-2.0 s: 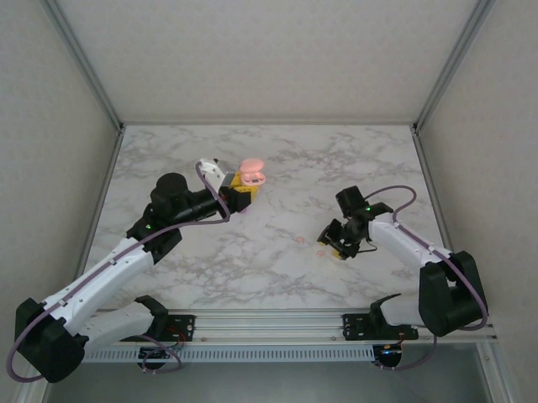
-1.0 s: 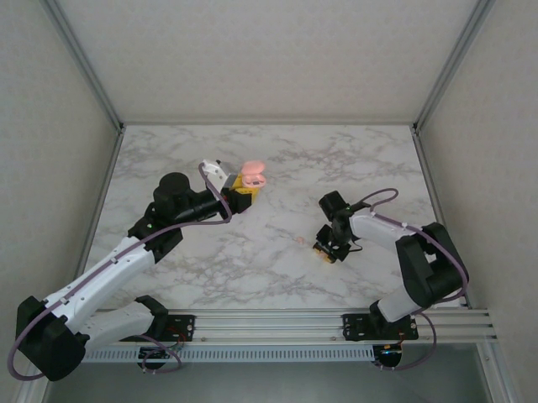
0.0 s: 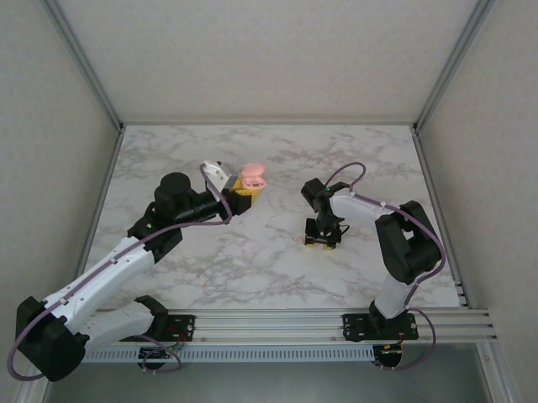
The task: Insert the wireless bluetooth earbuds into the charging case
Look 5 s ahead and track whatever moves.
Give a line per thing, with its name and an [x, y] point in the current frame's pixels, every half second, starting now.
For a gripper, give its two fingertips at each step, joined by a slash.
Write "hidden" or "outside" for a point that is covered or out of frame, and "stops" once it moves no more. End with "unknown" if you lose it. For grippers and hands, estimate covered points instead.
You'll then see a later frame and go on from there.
pink earbud: [317, 247] [313, 244] [315, 245] [315, 244] hidden hidden hidden [268, 178] [266, 177] stops
robot's left gripper: [248, 182]/[254, 189] [248, 179]/[255, 187] [249, 179]/[255, 187] [249, 179]/[255, 187] [249, 179]/[256, 186] [254, 178]/[260, 186] stops
robot's right gripper: [309, 246]/[320, 248] [307, 244]/[315, 247] [309, 243]/[315, 246] [309, 242]/[314, 244] [309, 213]/[313, 214] [298, 178]/[302, 179] [279, 173]/[281, 173] [270, 174]/[272, 174] [261, 173]/[262, 174] [260, 168]/[261, 170] [264, 173]/[265, 174]

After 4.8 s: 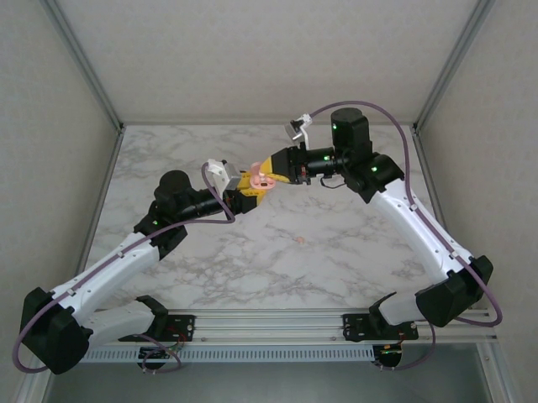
pink charging case: [262, 176] [261, 175] [262, 176] [262, 174] [261, 172] [252, 168] [249, 168] stops
pink earbud: [261, 175] [266, 178] [267, 179] [266, 178] [266, 178] [257, 173] [254, 173] stops
pink earbud: [300, 239] [300, 239] [300, 239] [300, 239] [300, 239] [300, 239] [300, 239] [295, 241] [290, 243] stops
robot's left gripper: [259, 179]/[263, 188] [258, 179]/[262, 188] [259, 180]/[263, 189] [260, 180]/[264, 189] [258, 177]/[263, 185] [249, 172]/[255, 181] [244, 173]/[251, 181] stops
robot's right gripper: [262, 171]/[263, 173] [267, 176]/[269, 177] [269, 177]/[272, 178] [270, 176]/[274, 177] [276, 170]/[283, 172] [320, 192]/[330, 199] [298, 230]/[308, 235] [291, 234]/[301, 238] [285, 240]/[293, 242] [283, 235]/[292, 237] [279, 235]/[287, 236]

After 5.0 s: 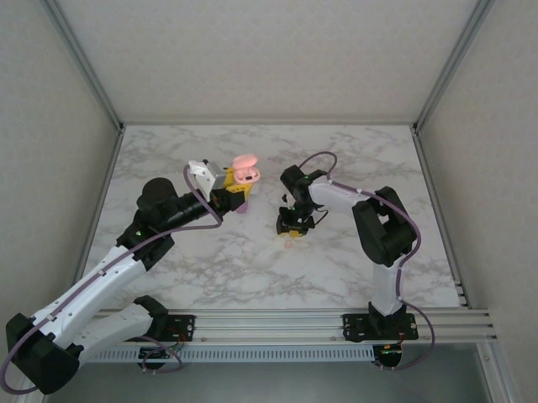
robot's right gripper: [279, 235]/[287, 236] [281, 242]/[287, 242] [285, 249]/[290, 250] [283, 235]/[294, 236] [271, 235]/[281, 235] [272, 242]/[282, 242] [275, 244]/[285, 244] [278, 246]/[288, 247] [278, 246]/[288, 246] [275, 240]/[286, 241] [277, 246]/[287, 247]

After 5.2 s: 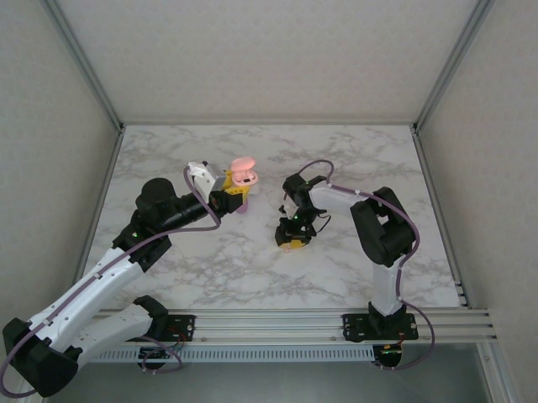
pink charging case: [244, 171] [244, 171] [244, 171] [244, 171] [245, 172] [253, 175] [263, 180] stops
pink earbud: [249, 176] [249, 176] [249, 176] [249, 176] [250, 177] [258, 181] [267, 185] [269, 186] [269, 186] hidden hidden
pink earbud: [286, 249] [286, 249] [286, 249] [286, 249] [288, 249] hidden [260, 181] stops
robot's left gripper: [239, 176]/[245, 184] [239, 176]/[245, 184] [239, 176]/[245, 184] [239, 176]/[245, 184] [239, 176]/[246, 184] [250, 180]/[256, 188] [260, 184]/[265, 192] stops
robot's right gripper: [278, 247]/[288, 248] [281, 249]/[291, 249] [280, 251]/[288, 250] [280, 250]/[287, 249] [282, 244]/[286, 244] [287, 177]/[290, 177] [259, 174]/[262, 175] [254, 177]/[257, 178] [254, 177]/[258, 178] [255, 177]/[260, 178] [256, 176]/[264, 178]

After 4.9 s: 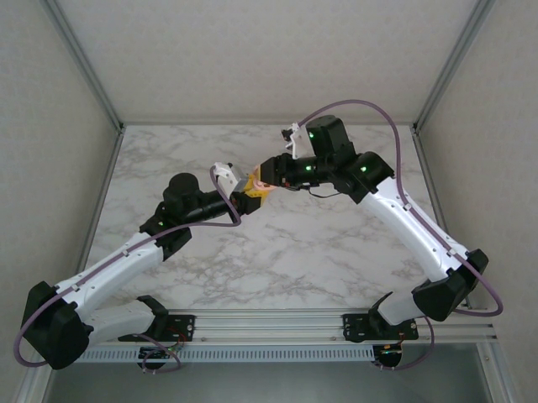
pink charging case: [266, 179] [267, 181] [268, 183] [268, 182] [269, 177] [271, 174] [281, 174] [288, 207] [283, 217] stops
robot's left gripper: [260, 181]/[266, 189] [260, 181]/[266, 189] [261, 183]/[266, 192] [264, 181]/[269, 190] [264, 175]/[269, 184] [265, 173]/[270, 182] [261, 170]/[273, 188] [213, 177]/[239, 191] [187, 179]/[219, 185] [174, 180]/[207, 181] [139, 199]/[170, 191]
robot's right gripper: [256, 176]/[263, 178] [269, 161]/[279, 163] [259, 162]/[271, 165] [274, 179]/[287, 182] [277, 168]/[286, 178] [266, 173]/[268, 179] [280, 174]/[282, 177] [285, 204]/[289, 208] [278, 213]/[285, 219] [303, 207]/[321, 214] [348, 205]/[376, 205]

